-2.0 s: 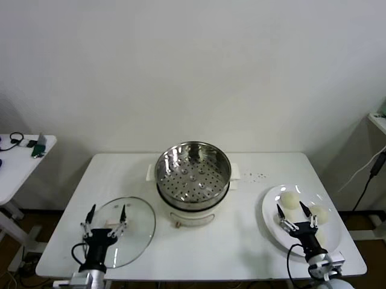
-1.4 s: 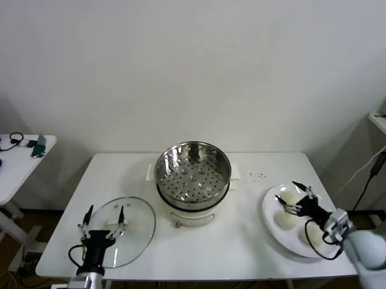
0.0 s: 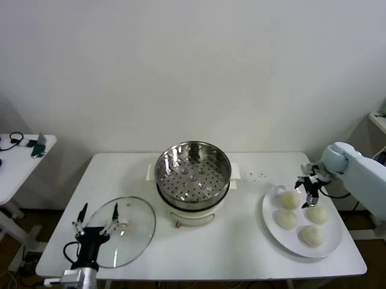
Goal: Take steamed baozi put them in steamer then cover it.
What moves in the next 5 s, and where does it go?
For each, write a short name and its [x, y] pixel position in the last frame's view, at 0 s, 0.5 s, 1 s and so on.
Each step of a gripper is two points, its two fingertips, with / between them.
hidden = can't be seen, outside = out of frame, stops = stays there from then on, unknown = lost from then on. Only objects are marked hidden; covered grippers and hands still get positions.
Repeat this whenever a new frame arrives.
white baozi: [290, 200] [289, 200] [288, 199] [287, 194] [269, 163] [237, 144] [211, 154] [195, 163] stops
robot's right gripper: [294, 189]/[300, 208] [288, 191]/[295, 210] [288, 191]/[295, 208] [286, 185]/[294, 201] [260, 146]/[273, 160] [213, 132]/[231, 141] [188, 152]/[207, 155] [186, 163]/[205, 164] [187, 162]/[208, 163] [200, 147]/[222, 153] [249, 143]/[261, 162]

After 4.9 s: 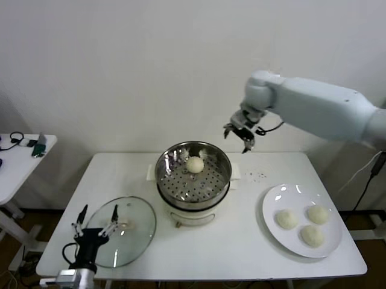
white baozi: [286, 219] [286, 219] [286, 219] [286, 219] [287, 219] [283, 207] [260, 170] [218, 150] [187, 163] [181, 177] [180, 181]
robot's left gripper: [86, 205]/[115, 205] [85, 208]/[114, 208] [87, 211]/[116, 211] [88, 212]/[117, 211] [88, 212]/[117, 212] [88, 213]/[117, 212] [94, 212]/[122, 212] [95, 208]/[124, 208] [94, 205]/[123, 206] stops
robot's right gripper: [238, 140]/[252, 158] [281, 172]/[289, 193] [289, 203]/[296, 224] [284, 210]/[292, 231] [284, 211]/[290, 229] [282, 202]/[286, 219] [258, 154]/[261, 170] [211, 139]/[214, 156] [184, 159]/[188, 175] [180, 171]/[185, 188] [185, 163]/[192, 182]

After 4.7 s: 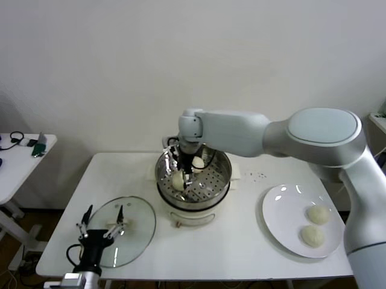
white baozi: [312, 236] [312, 236] [312, 236] [312, 236] [312, 236] [312, 236] [311, 235] [303, 218] [274, 186] [229, 164] [212, 171]
robot's right gripper: [180, 170]/[186, 189] [198, 155]/[205, 174] [251, 163]/[262, 183] [295, 200]/[307, 222] [314, 222]/[327, 245] [309, 224]/[322, 247] [306, 225]/[318, 245] [301, 215]/[312, 232] [265, 165]/[281, 178] [216, 157]/[236, 161] [194, 185]/[214, 182]

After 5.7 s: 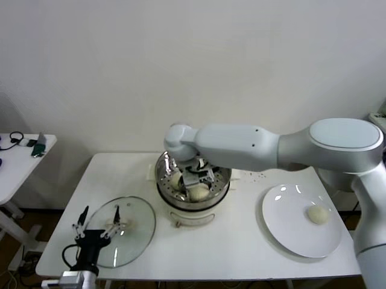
white baozi: [318, 214] [318, 214] [318, 214] [318, 214] [318, 214] [318, 214] [318, 214] [307, 198] [269, 163] [235, 157] [215, 163]
robot's left gripper: [88, 206]/[117, 207] [88, 206]/[118, 206] [91, 202]/[120, 203] [92, 202]/[121, 203] [93, 204]/[122, 205] [93, 205]/[122, 206] [93, 205]/[123, 206] [94, 203]/[124, 205] [103, 201]/[133, 203] [107, 202]/[137, 204] [106, 203]/[135, 205]
robot's right gripper: [188, 194]/[211, 189] [199, 170]/[223, 170] [249, 148]/[267, 163] [295, 175]/[306, 195] [312, 198]/[321, 220] [316, 203]/[324, 225] [315, 206]/[322, 224] [306, 194]/[310, 211] [269, 154]/[271, 170] [227, 146]/[230, 162] [215, 161]/[219, 177]

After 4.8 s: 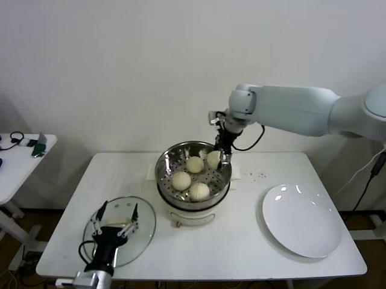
white baozi: [215, 160] [214, 169] [213, 175] stops
robot's left gripper: [107, 201]/[136, 204] [107, 203]/[136, 205] [106, 202]/[136, 204] [104, 200]/[133, 202] [105, 195]/[135, 199] [105, 193]/[134, 201] [107, 202]/[127, 216] [112, 214]/[120, 230] [114, 211]/[119, 226] [115, 203]/[120, 218] [117, 202]/[121, 214]
robot's right gripper: [216, 154]/[220, 170] [215, 167]/[219, 184] [214, 160]/[218, 179] [224, 141]/[227, 161] [236, 127]/[228, 147] [255, 125]/[240, 141] [282, 144]/[261, 154] [299, 170]/[277, 176] [306, 179]/[283, 184] [307, 184]/[284, 189] [305, 186]/[282, 191]

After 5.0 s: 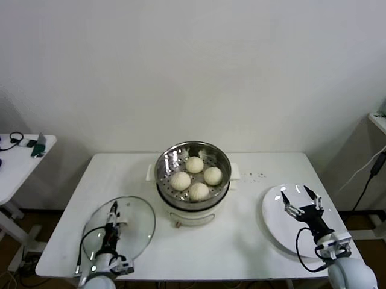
round glass lid: [119, 231] [112, 227] [97, 217] [92, 185] [123, 164] [163, 161] [174, 165] [184, 169] [193, 172] stops
robot's left gripper: [117, 202]/[121, 214] [118, 206]/[119, 209] [100, 195]/[101, 197] [85, 160]/[86, 162] [119, 138]/[120, 140] [165, 137]/[166, 139] [189, 142]/[189, 144] [195, 146]/[195, 148] [196, 148]/[196, 149] stops
robot's right gripper: [305, 186]/[282, 191] [304, 186]/[281, 191] [303, 183]/[280, 189] [297, 178]/[276, 184] [297, 179]/[275, 184] [306, 182]/[284, 187] [308, 185]/[285, 189] stops

